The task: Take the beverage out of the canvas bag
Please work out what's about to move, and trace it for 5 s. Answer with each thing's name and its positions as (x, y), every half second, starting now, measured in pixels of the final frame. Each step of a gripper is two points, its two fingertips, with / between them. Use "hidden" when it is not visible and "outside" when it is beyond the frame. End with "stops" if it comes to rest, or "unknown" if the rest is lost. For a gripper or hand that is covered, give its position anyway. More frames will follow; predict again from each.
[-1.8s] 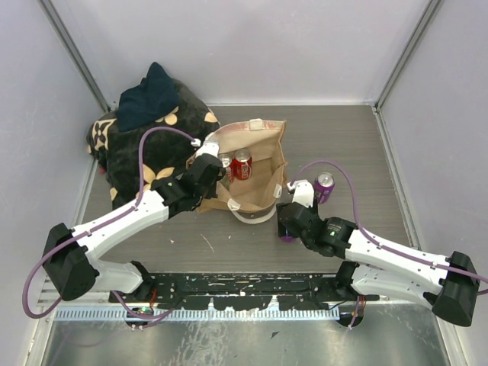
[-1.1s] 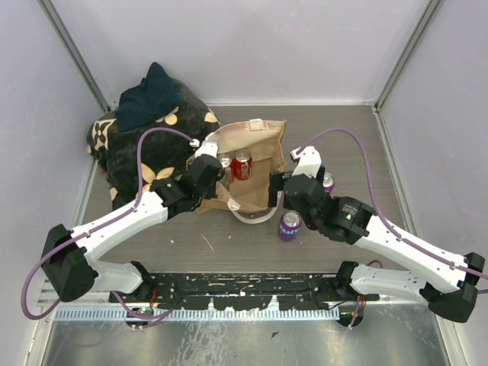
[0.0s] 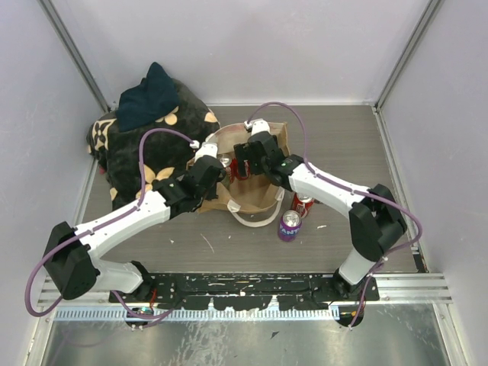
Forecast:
tan canvas bag: (243, 169) (242, 168) (241, 167) (240, 166) (242, 164) (242, 160) stops
red cola can: (242, 165) (244, 165) (245, 165) (246, 165) hidden hidden hidden (297, 180) (294, 177) (295, 176) (299, 178)
robot's left gripper: (209, 186)/(213, 186) (208, 186)/(213, 186) (209, 186)/(213, 186) (210, 185)/(215, 185) (213, 182)/(218, 183) (210, 177)/(214, 177) (208, 175)/(212, 175) (208, 175)/(213, 176) (208, 176)/(214, 176) stops
robot's right gripper: (242, 165)/(265, 159) (236, 165)/(258, 159) (236, 160)/(252, 156) (237, 162)/(254, 157) (258, 131)/(280, 124) (297, 152)/(321, 149) (290, 164)/(311, 161) (291, 172)/(311, 171) (285, 172)/(304, 172) (288, 173)/(307, 173) (292, 176)/(311, 177)

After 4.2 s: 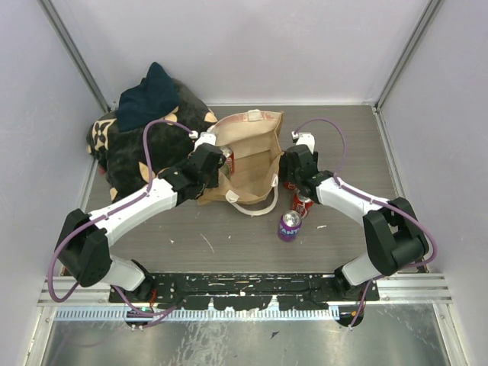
red cola can: (226, 161) (226, 161) (226, 161) (226, 161) (226, 162) hidden hidden hidden hidden hidden (220, 169)
robot's left gripper: (205, 175)/(214, 176) (204, 176)/(215, 176) (204, 175)/(215, 176) (207, 177)/(213, 178) (207, 178)/(207, 178) (200, 184)/(200, 184) stops
robot's right gripper: (285, 172)/(304, 172) (291, 176)/(311, 176) (290, 176)/(315, 177) (281, 146)/(306, 146) (239, 144)/(260, 138) (216, 164)/(233, 155) (212, 175)/(226, 166) (208, 177)/(221, 168) (209, 171)/(216, 166) (209, 170)/(215, 165) (226, 144)/(234, 139)

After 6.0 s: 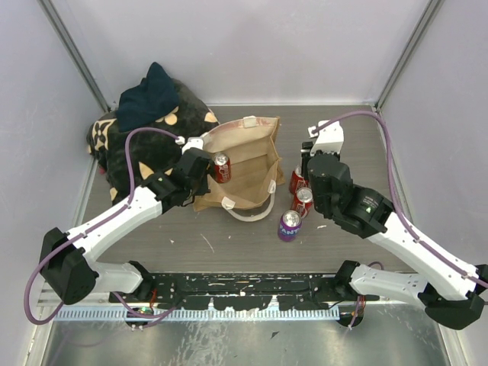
robot's right gripper: (308, 151)/(319, 150) (280, 175)/(289, 173) (277, 187)/(285, 185) (278, 185)/(287, 184) (271, 176)/(299, 173) (245, 135)/(269, 128) (216, 172)/(239, 160) (216, 173)/(237, 163) (211, 166)/(230, 157) (212, 165)/(227, 157) (220, 148)/(237, 139)

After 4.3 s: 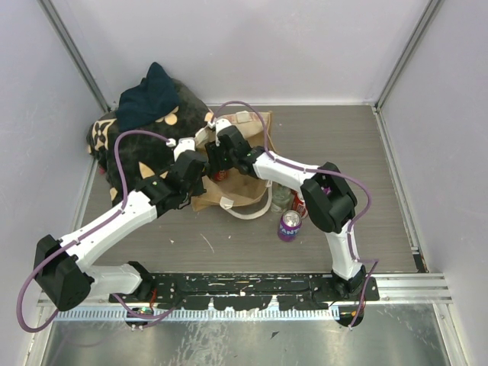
red cola can: (218, 167) (228, 165) hidden hidden hidden hidden hidden (323, 216) stops
robot's right gripper: (213, 164)/(226, 158) (217, 164)/(232, 155) (250, 129)/(272, 122) (317, 165)/(341, 168) (327, 197)/(349, 204) (316, 208)/(336, 215) (313, 208)/(337, 217) (312, 166)/(341, 175) (243, 145)/(266, 139) (210, 162)/(228, 151) (188, 167)/(205, 154)

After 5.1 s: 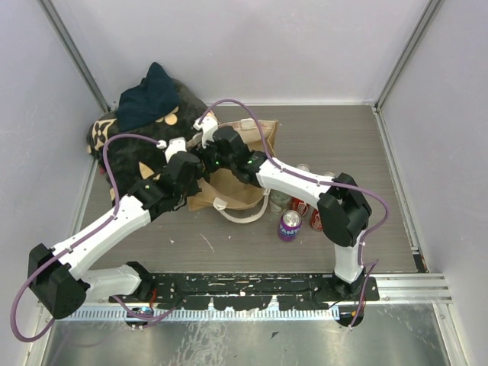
tan canvas bag: (232, 165) (232, 164) (232, 161) (233, 161) (233, 160) (233, 155) (233, 153) (232, 151) (230, 150) (228, 152) (226, 157)
green glass bottle: (201, 169) (201, 167) (201, 165) (210, 164) (231, 139) (265, 166) (263, 203) (261, 216) stops
robot's left gripper: (193, 182)/(194, 181) (194, 182)/(195, 182) (195, 181)/(197, 181) (195, 177)/(198, 177) (192, 172)/(197, 171) (190, 163)/(198, 161) (182, 160)/(198, 157) (173, 159)/(199, 153) (165, 159)/(191, 151) (156, 164)/(182, 155) (148, 168)/(175, 160)
robot's right gripper: (188, 168)/(205, 155) (188, 163)/(204, 152) (190, 157)/(196, 153) (200, 153)/(208, 147) (224, 122)/(234, 117) (261, 147)/(271, 141) (251, 196)/(258, 189) (255, 204)/(263, 198) (258, 205)/(266, 199) (247, 200)/(271, 186) (269, 160)/(299, 152)

